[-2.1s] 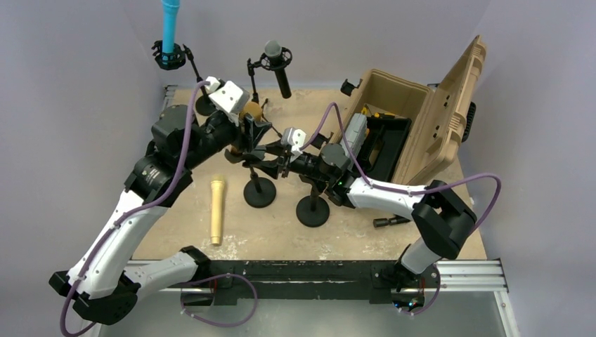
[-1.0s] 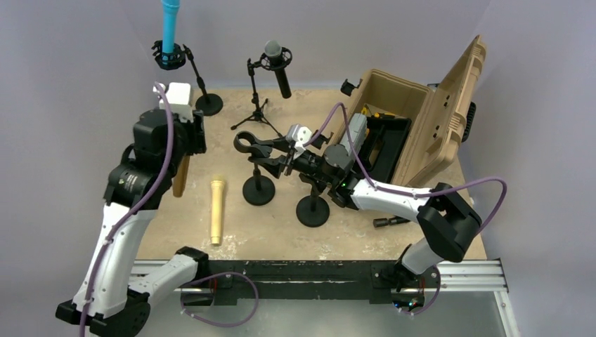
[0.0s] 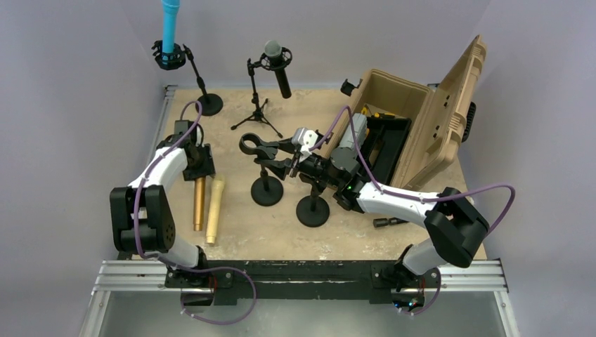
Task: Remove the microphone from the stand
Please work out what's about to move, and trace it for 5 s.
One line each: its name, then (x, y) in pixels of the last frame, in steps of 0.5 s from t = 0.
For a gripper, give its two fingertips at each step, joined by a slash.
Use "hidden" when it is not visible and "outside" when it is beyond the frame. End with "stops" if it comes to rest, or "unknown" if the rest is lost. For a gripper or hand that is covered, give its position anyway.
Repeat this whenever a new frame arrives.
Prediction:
robot's left gripper: (199, 179)/(212, 176) (202, 182)/(215, 179) (201, 185)/(219, 180) (200, 183)/(221, 178) (195, 153)/(219, 147) (216, 131)/(240, 131) (242, 137)/(256, 131) (252, 139)/(259, 136) (255, 145)/(262, 142) (257, 153)/(265, 150) (264, 143)/(270, 140)
robot's right gripper: (261, 159)/(268, 145) (261, 159)/(268, 145) (261, 159)/(268, 145) (261, 159)/(268, 145) (261, 159)/(268, 145) (261, 157)/(268, 143) (261, 157)/(268, 143) (260, 159)/(270, 140) (268, 144)/(286, 116) (286, 139)/(307, 106) (293, 138)/(314, 106)

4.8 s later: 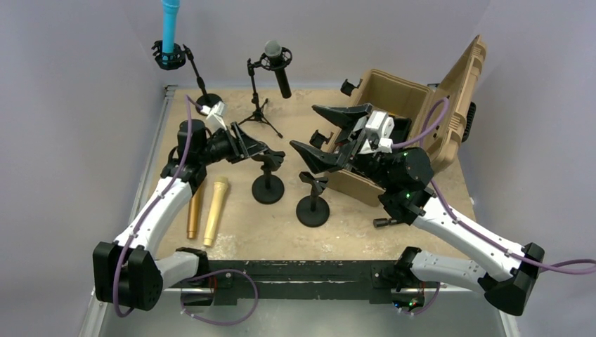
black microphone with silver head: (277, 69) (277, 69) (277, 69) (277, 69) (277, 69) (277, 69) (277, 69) (277, 69) (277, 68) (267, 44) (221, 39)
black round-base stand with ring clip: (267, 174) (271, 169) (295, 166) stops
robot's left gripper: (259, 151)/(266, 148) (275, 138)/(279, 134) (301, 135)/(305, 130) (302, 138)/(308, 132) (263, 131)/(281, 130) (244, 76)/(267, 74) (257, 55)/(277, 55) (260, 48)/(280, 49) (266, 48)/(279, 49) (257, 22)/(272, 24) outside
robot's right gripper: (292, 139)/(312, 106) (297, 139)/(318, 106) (298, 139)/(319, 107) (303, 142)/(324, 110) (302, 143)/(323, 112) (302, 143)/(322, 112) (302, 142)/(323, 112) (298, 141)/(319, 112) (298, 140)/(318, 111) (296, 140)/(316, 111) (302, 141)/(323, 111)

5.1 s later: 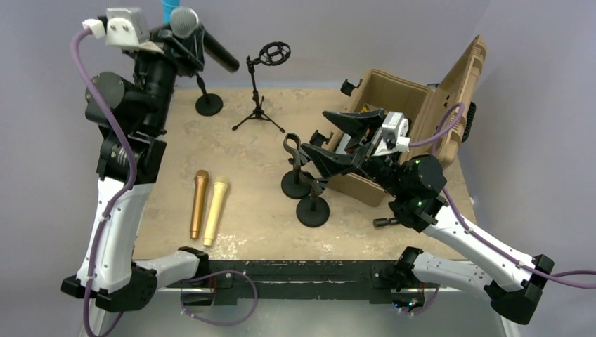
black microphone with silver head: (204, 40) (227, 168) (232, 220) (234, 221) (235, 221) (238, 222) (246, 223) (255, 225) (253, 224) (248, 223) (247, 222)
robot's left gripper: (180, 22)/(202, 23) (219, 149)/(234, 150) (229, 190)/(243, 191) (231, 193)/(245, 194) (231, 193)/(248, 195) (230, 168)/(253, 168) (239, 111)/(257, 103) (250, 105)/(260, 99) (254, 99)/(260, 95) stops

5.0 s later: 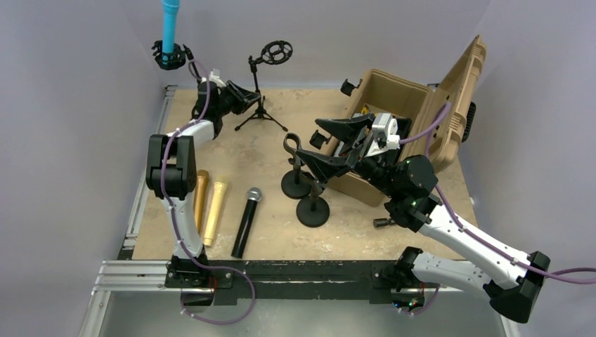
robot's left gripper: (257, 99)/(259, 96) (255, 100)/(254, 96) (245, 105)/(254, 96) (251, 104)/(264, 102) (252, 104)/(262, 102) (254, 102)/(260, 101) (256, 102)/(261, 101) (255, 103)/(257, 99) (254, 99)/(253, 96) (254, 111)/(255, 99) (247, 104)/(261, 98)

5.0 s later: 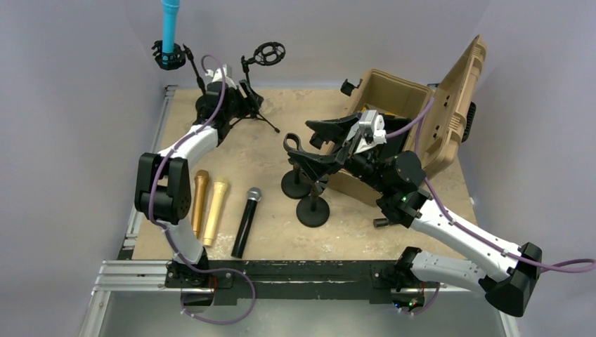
black tripod stand with shock mount: (256, 87) (256, 87) (257, 86) (257, 85) (257, 86) (258, 95) (259, 96) (260, 96) (273, 100) (304, 109) (309, 112)
robot's left gripper: (247, 104)/(261, 99) (246, 101)/(257, 99) (251, 101)/(253, 100) (254, 101)/(255, 99) (254, 100)/(253, 95) (252, 113)/(250, 103) (239, 109)/(242, 99) (238, 102)/(242, 91) (266, 113)/(270, 103) (293, 128)/(298, 118) (246, 106)/(254, 96)

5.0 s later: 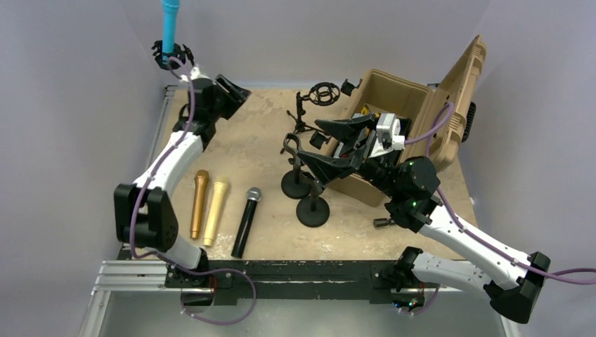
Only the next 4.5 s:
blue microphone: (170, 25) (170, 25) hidden (170, 25) (170, 25) (168, 16) (173, 13) (210, 59) (228, 160) (227, 185)
robot's left gripper: (239, 103)/(248, 93) (169, 60)/(188, 49) (159, 29)/(187, 31) (159, 26)/(184, 30) (162, 24)/(172, 26) (159, 16)/(170, 18) outside (216, 46)/(223, 45) (230, 160)/(239, 160) (224, 189)/(233, 190)
robot's right gripper: (299, 150)/(315, 121) (303, 151)/(319, 121) (329, 141)/(350, 106) (320, 128)/(344, 100) (305, 123)/(329, 98) (303, 123)/(327, 98) (305, 126)/(327, 100) (320, 140)/(338, 113) (338, 146)/(353, 119) (345, 144)/(360, 118)

